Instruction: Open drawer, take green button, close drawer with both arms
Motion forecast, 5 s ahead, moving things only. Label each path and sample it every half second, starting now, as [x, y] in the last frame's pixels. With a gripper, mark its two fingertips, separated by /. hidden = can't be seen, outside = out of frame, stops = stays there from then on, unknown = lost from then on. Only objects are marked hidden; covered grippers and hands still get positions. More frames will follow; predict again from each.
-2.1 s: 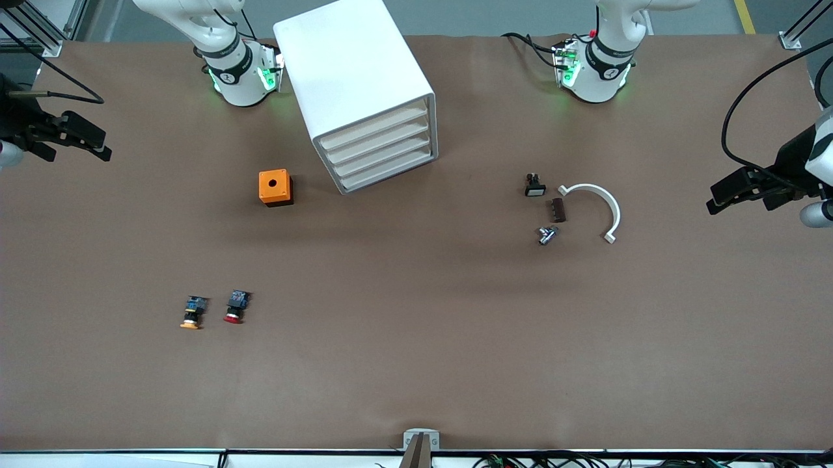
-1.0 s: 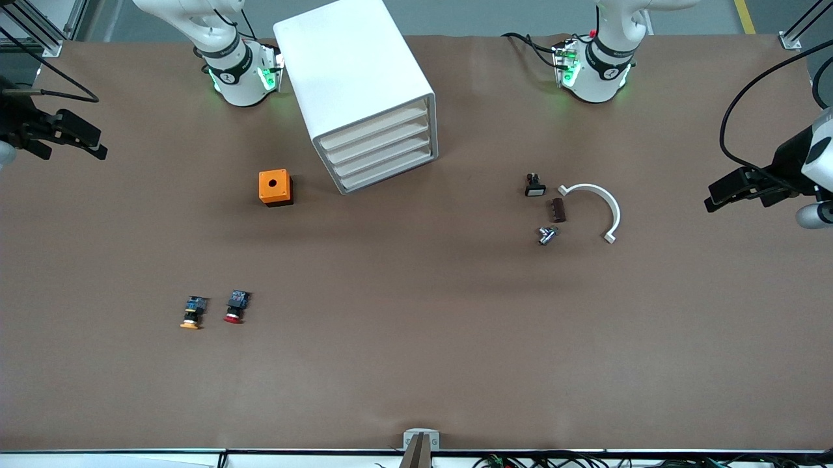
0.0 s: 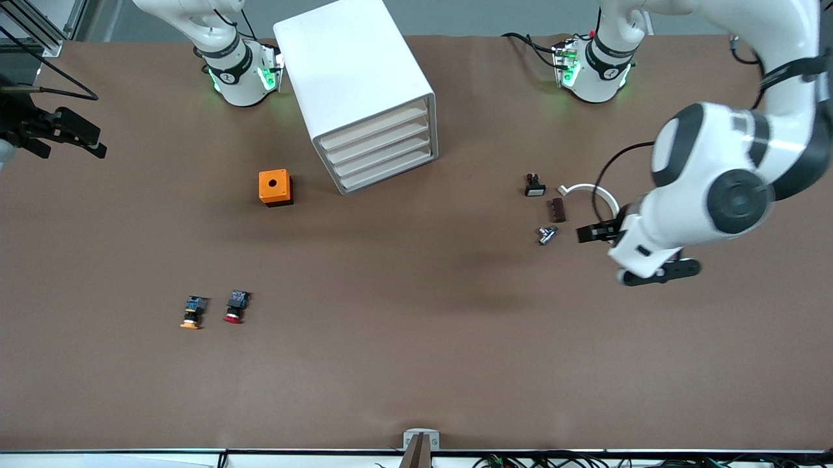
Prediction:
robot's left gripper: [583, 236]/[626, 228] [525, 243]/[563, 228] [475, 246]/[503, 219] [440, 242]/[455, 207] [421, 223]/[427, 190] [420, 196]/[425, 169] [423, 181]/[423, 164] [420, 162]/[420, 148] [413, 152]/[413, 139] [409, 139]/[409, 133] [409, 138]/[409, 136]
robot's right gripper: [51, 154]/[103, 154] [47, 152]/[100, 152] [87, 187]/[134, 187] [92, 210]/[137, 211] [114, 202]/[156, 214] [138, 198]/[179, 214] stops

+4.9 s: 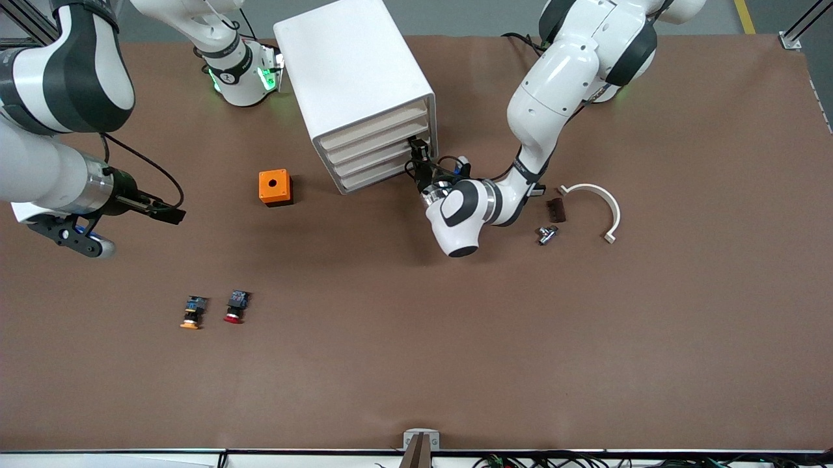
white drawer: [370, 125] [372, 130] [381, 152] [390, 170] stops
green button: hidden hidden [399, 165] [409, 183] [410, 185] [411, 188] [411, 190] [409, 192] [371, 217] [323, 263] [287, 299]
robot's left gripper: [409, 138]/[409, 135] [411, 141]/[411, 139] [419, 172]/[419, 169] [431, 194]/[430, 191] [432, 204]/[431, 190] [432, 226]/[441, 198] [449, 245]/[466, 214] [462, 276]/[483, 248] [458, 295]/[484, 271] [441, 287]/[471, 266] [417, 267]/[446, 247]
robot's right gripper: [141, 196]/[181, 215] [207, 189]/[243, 213] [312, 180]/[340, 209] [366, 180]/[390, 209] [390, 180]/[410, 208] [402, 179]/[420, 207] [408, 182]/[421, 202] [409, 188]/[418, 201] [363, 201]/[378, 213] [305, 262]/[322, 269] [288, 295]/[304, 298]

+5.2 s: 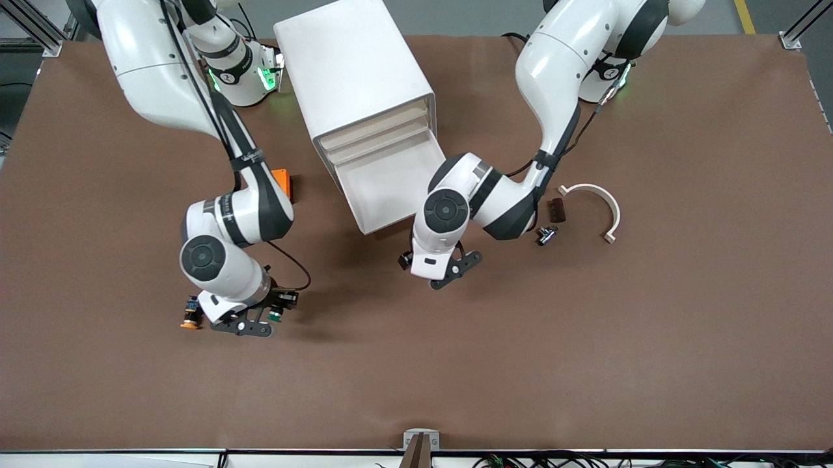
white drawer: [392, 175] [392, 175] [386, 164] [380, 147] [373, 132] [370, 125] stops
robot's left gripper: [412, 262]/[441, 242] [397, 240]/[427, 223] [383, 222]/[413, 206] [371, 206]/[400, 189] [363, 191]/[390, 173] [359, 183]/[386, 164] [360, 185]/[386, 166] [371, 218]/[399, 195] [446, 206]/[484, 187] [612, 189]/[657, 184] [677, 193]/[724, 190]
robot's right gripper: [272, 303]/[289, 305] [257, 313]/[274, 314] [260, 314]/[280, 314] [237, 304]/[274, 305] [160, 268]/[204, 267] [107, 224]/[155, 224] [92, 214]/[139, 217] [91, 214]/[139, 217] [84, 218]/[133, 221] [67, 207]/[116, 211] [59, 191]/[110, 195]

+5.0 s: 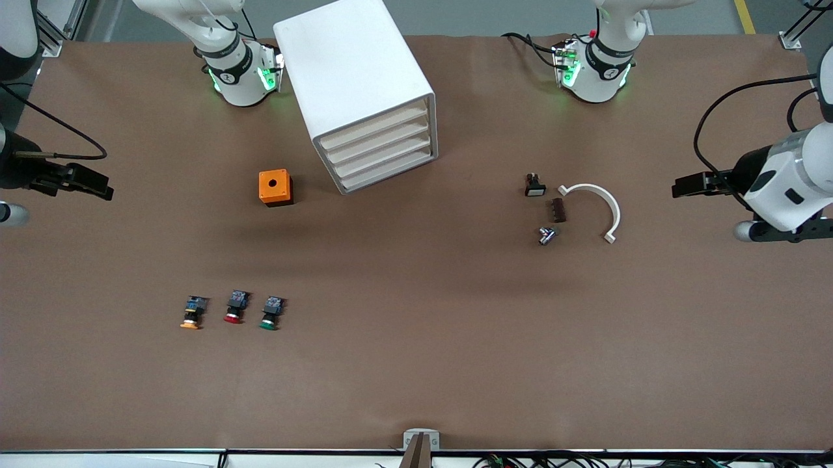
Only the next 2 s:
robot's left gripper: [674, 192]/[722, 189] [676, 183]/[724, 181] [710, 186]/[762, 183] [713, 186]/[767, 182] [715, 183]/[772, 180]
robot's right gripper: [58, 191]/[109, 195] [63, 179]/[114, 182] [67, 167]/[118, 170] [61, 155]/[112, 158] [60, 153]/[111, 156]

